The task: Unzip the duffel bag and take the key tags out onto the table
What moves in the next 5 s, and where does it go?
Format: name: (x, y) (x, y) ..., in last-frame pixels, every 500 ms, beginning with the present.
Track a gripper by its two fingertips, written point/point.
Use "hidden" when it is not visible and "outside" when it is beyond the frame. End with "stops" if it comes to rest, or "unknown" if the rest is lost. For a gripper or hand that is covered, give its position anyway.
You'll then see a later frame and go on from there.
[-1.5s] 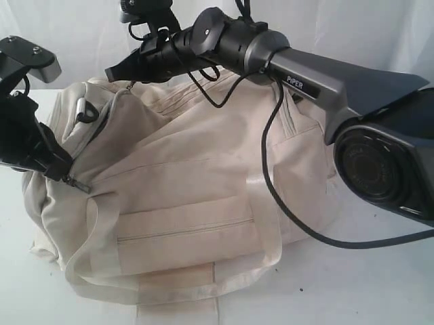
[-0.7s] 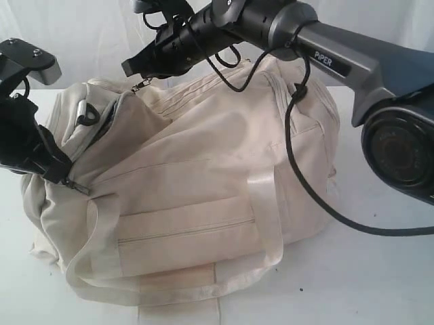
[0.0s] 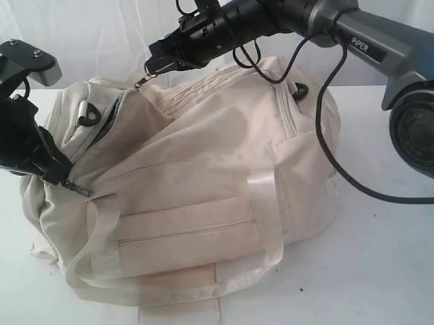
robot's left gripper: (66, 168)/(73, 171) (68, 166)/(74, 169) (78, 157)/(85, 159) (82, 156)/(88, 158) (65, 154)/(104, 165) (46, 105)/(94, 113) (87, 127)/(111, 132) (83, 130)/(93, 133) (60, 104)/(71, 107) (51, 100)/(62, 103) (49, 100)/(60, 103)
robot's right gripper: (151, 68)/(151, 68) (169, 59)/(170, 59) (169, 59)/(169, 59) (127, 87)/(128, 87) (119, 91)/(120, 91) (120, 92)/(121, 92) (122, 86)/(123, 86) (147, 79)/(148, 79) (152, 80)/(152, 80) (179, 78)/(179, 78) (218, 70)/(218, 70)

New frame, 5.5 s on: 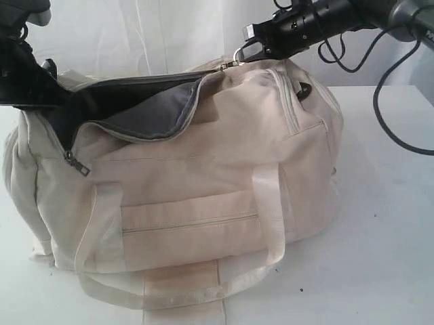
cream duffel bag: (180, 177) (180, 176) (182, 175) (185, 175) (189, 175) (191, 176) (193, 177) (196, 176) stops
robot's left gripper: (49, 100)/(60, 103) (49, 100)/(60, 102) (49, 99)/(60, 102) (53, 97)/(64, 99) (48, 106)/(59, 109) (46, 110)/(57, 113) (35, 110)/(75, 123) (80, 46)/(118, 67) (191, 52)/(207, 88) (221, 63)/(232, 96) (227, 68)/(234, 87)
robot's right gripper: (243, 57)/(244, 58) (277, 44)/(277, 44) (296, 53)/(297, 53) (325, 34)/(326, 34) (324, 55)/(325, 55) (333, 66)/(334, 66) (331, 59)/(331, 60) (323, 55)/(323, 55) (317, 53)/(317, 53) (304, 54)/(305, 54) (304, 53)/(305, 53)

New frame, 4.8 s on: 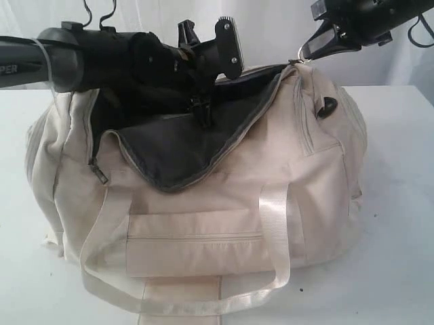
robot's left gripper: (224, 67)/(234, 95) (233, 69)/(234, 72) (225, 68)/(227, 71) (217, 68)/(219, 70) (223, 67)/(237, 97) (243, 97)/(259, 125) (250, 111)/(267, 135) (258, 105)/(261, 108) (218, 75)/(221, 77) (216, 79)/(219, 81) (215, 82)/(218, 85)
robot's right gripper: (304, 54)/(305, 54) (315, 53)/(316, 53) (323, 76)/(324, 76) (315, 75)/(316, 75) (309, 62)/(309, 62) (308, 61)/(309, 62) (308, 61)/(308, 61) (308, 61)/(308, 61) (303, 66)/(304, 66) (311, 85)/(312, 85) (326, 80)/(327, 80)

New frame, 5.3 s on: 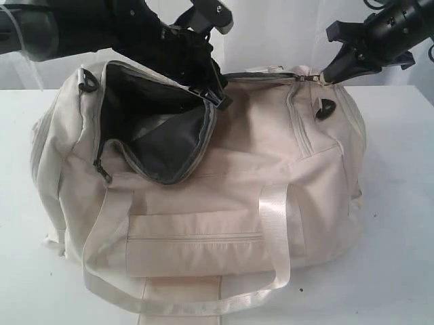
robot's left gripper: (216, 82)/(219, 85) (201, 72)/(204, 74) (185, 70)/(189, 72) (186, 71)/(189, 73) (185, 75)/(188, 77) (186, 76)/(189, 78) (187, 76)/(190, 78) (193, 87)/(209, 103) (235, 55)/(253, 87) (265, 38)/(276, 81) (281, 52)/(286, 95)
robot's right gripper: (331, 80)/(332, 80) (320, 70)/(321, 70) (303, 81)/(304, 82) (306, 70)/(306, 70) (296, 94)/(297, 94) (299, 101)/(300, 101) (302, 97)/(303, 97) (305, 93)/(306, 93) stops

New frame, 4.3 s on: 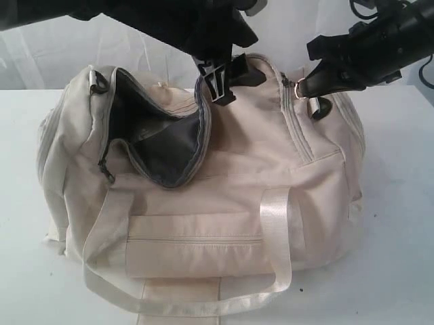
robot's left gripper: (252, 38)/(266, 78) (283, 54)/(289, 97) (280, 54)/(283, 95) (271, 71)/(272, 92) (278, 89)/(279, 95) (275, 92)/(277, 98) (276, 87)/(278, 93) (275, 56)/(278, 62) (278, 63)/(280, 69) (265, 53)/(269, 58) (265, 53)/(269, 58)
robot's right gripper: (302, 91)/(303, 91) (302, 91)/(303, 91) (305, 94)/(306, 95) (305, 95)/(306, 95) (289, 121)/(290, 121) (299, 125)/(299, 125) (301, 122)/(302, 122) (307, 96)/(308, 96) (295, 110)/(296, 111) (298, 128)/(299, 128) (315, 161)/(316, 161)

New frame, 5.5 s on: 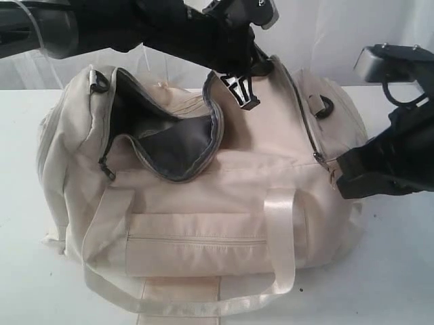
robot's left gripper: (267, 62)/(270, 68) (267, 72)/(270, 77) (269, 100)/(271, 105) (268, 142)/(270, 146) (240, 142)/(265, 162) (221, 91)/(243, 121) (129, 55)/(153, 98) (148, 138)/(160, 184) (182, 141)/(192, 188) (202, 152)/(209, 189) (197, 157)/(198, 162)
robot's right gripper: (343, 194)/(344, 193) (343, 193)/(350, 192) (319, 139)/(367, 131) (321, 92)/(371, 87) (315, 105)/(364, 101) (315, 101)/(364, 98) (312, 97)/(360, 91) (303, 100)/(350, 96) (300, 105)/(345, 102) stops

